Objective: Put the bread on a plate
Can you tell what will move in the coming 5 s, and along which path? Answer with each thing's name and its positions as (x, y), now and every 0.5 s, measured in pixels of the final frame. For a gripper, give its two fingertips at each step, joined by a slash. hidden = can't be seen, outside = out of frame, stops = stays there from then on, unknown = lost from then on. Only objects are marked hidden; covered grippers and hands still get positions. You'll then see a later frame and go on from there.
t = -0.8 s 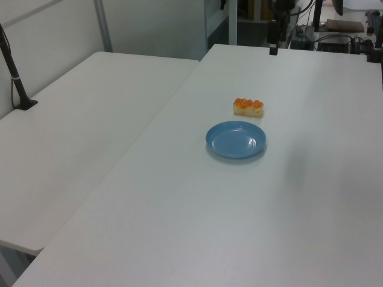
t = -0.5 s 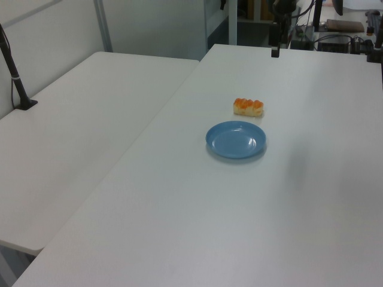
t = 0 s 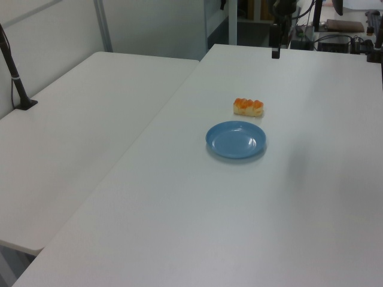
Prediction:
golden bread roll: (248, 107) (248, 107) (248, 107) (248, 107) (248, 107) (248, 107) (248, 107) (248, 105) (243, 111) (234, 132) (232, 139)
gripper: (283, 45)/(276, 58) (285, 43)/(279, 55) (268, 54)/(261, 66) (261, 70)/(253, 82) (256, 82)/(249, 94) (252, 93)/(245, 105) (252, 103)/(245, 113) (251, 104)/(245, 110) (245, 111)/(239, 119) (237, 132)/(231, 141) (236, 129)/(225, 143)

